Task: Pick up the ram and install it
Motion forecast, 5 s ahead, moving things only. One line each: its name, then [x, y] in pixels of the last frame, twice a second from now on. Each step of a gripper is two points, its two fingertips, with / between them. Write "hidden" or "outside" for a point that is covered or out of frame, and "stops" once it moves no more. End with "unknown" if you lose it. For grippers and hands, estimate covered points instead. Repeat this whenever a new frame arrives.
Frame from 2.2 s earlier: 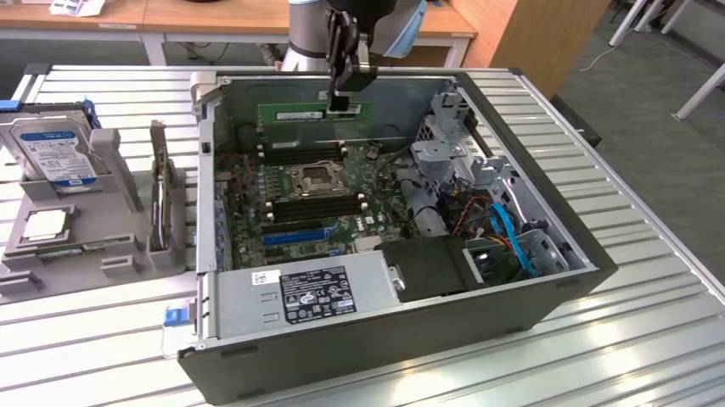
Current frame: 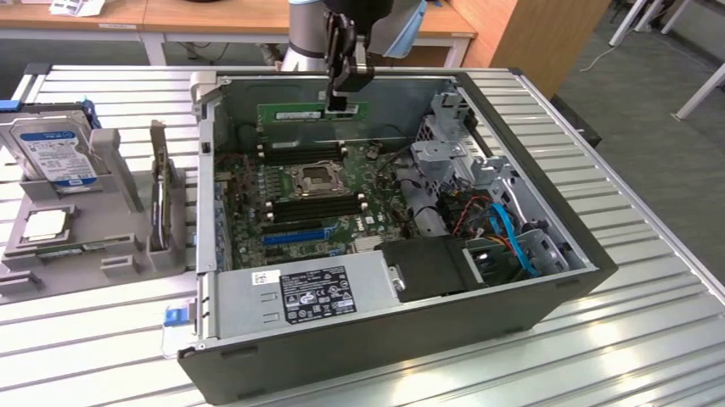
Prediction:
green RAM stick: [314, 114] [313, 117] [312, 120] [312, 123] [312, 126] [312, 129] [312, 130] [312, 130] [315, 131] [320, 131] [324, 131]
gripper: [334, 107]/[334, 108] [333, 111]/[334, 112] [333, 113]/[333, 114] [333, 116]/[333, 117] [332, 119]/[333, 120] [332, 122]/[332, 123] [332, 125]/[332, 126] [332, 125]/[332, 126] [335, 125]/[336, 126] [340, 125]/[340, 126] [344, 125]/[344, 126]

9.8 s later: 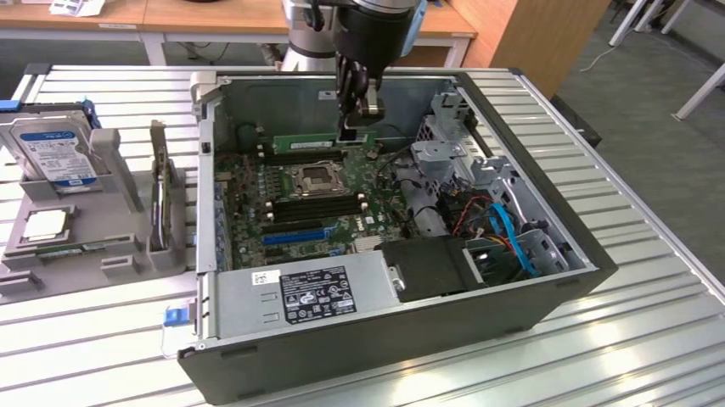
green RAM stick: [324, 142] [324, 143] [324, 144] [323, 147] [322, 150] [322, 153] [322, 155] [322, 158] [321, 161] [321, 164] [321, 167]
gripper: [345, 137]/[345, 138] [344, 138]/[345, 139] [344, 139]/[344, 140] [344, 141]/[344, 142] [343, 144]/[344, 145] [343, 147]/[343, 148] [343, 150]/[343, 151] [342, 153]/[342, 154] [342, 156]/[342, 157] stops

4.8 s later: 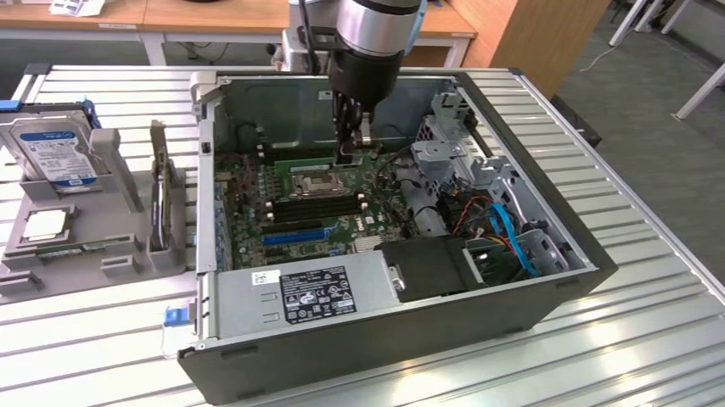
green RAM stick: [321, 166] [321, 168] [320, 171] [320, 173] [319, 175] [319, 177] [319, 178] [319, 181] [319, 184] stops
gripper: [341, 160]/[341, 161] [341, 163]/[341, 164] [340, 165]/[341, 166] [340, 167]/[340, 168] [340, 169]/[340, 170] [339, 171]/[340, 172] [339, 173]/[339, 174] [339, 176]/[339, 177] [339, 178]/[339, 179] stops

